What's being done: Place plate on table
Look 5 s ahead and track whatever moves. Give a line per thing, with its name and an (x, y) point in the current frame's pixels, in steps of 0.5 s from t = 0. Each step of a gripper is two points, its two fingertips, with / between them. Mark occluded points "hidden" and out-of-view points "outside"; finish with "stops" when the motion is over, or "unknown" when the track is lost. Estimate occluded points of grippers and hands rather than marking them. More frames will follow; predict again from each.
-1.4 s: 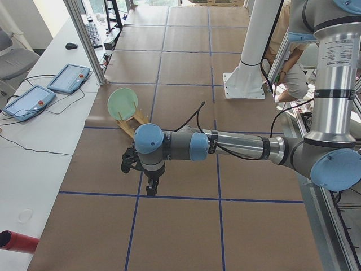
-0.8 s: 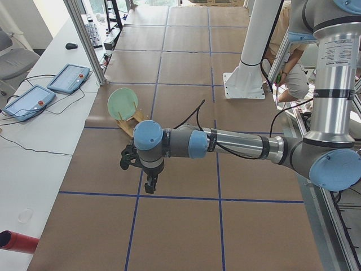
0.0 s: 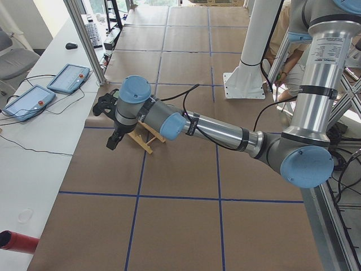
light green plate: (122, 104) (122, 104) (122, 104) (122, 104) (122, 104) (122, 104) (122, 104) (122, 104) (123, 97) (126, 81) (133, 73)
black robot gripper: (110, 148)/(113, 146) (121, 122)/(123, 119) (131, 98)/(132, 96) (127, 100)/(130, 98) (124, 102)/(128, 100) (122, 103)/(126, 101) (121, 102)/(124, 101) (120, 101)/(123, 100) (120, 93)/(123, 92) (122, 76)/(125, 75) (129, 66)/(131, 64)

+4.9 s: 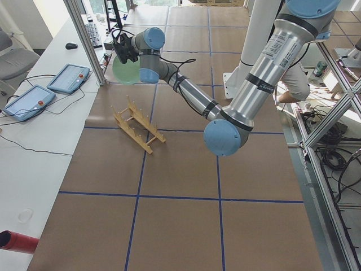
light green plate: (127, 69) (149, 83) (168, 95) (173, 99) (178, 104) stops
black robot gripper: (124, 63)/(126, 62) (144, 73)/(146, 71) (162, 83)/(163, 80) (162, 83)/(163, 81) (161, 84)/(162, 82) (142, 99)/(144, 96) (136, 129)/(137, 126) (144, 164)/(146, 161) (151, 194)/(153, 191) (153, 195)/(154, 192) (155, 197)/(156, 194)

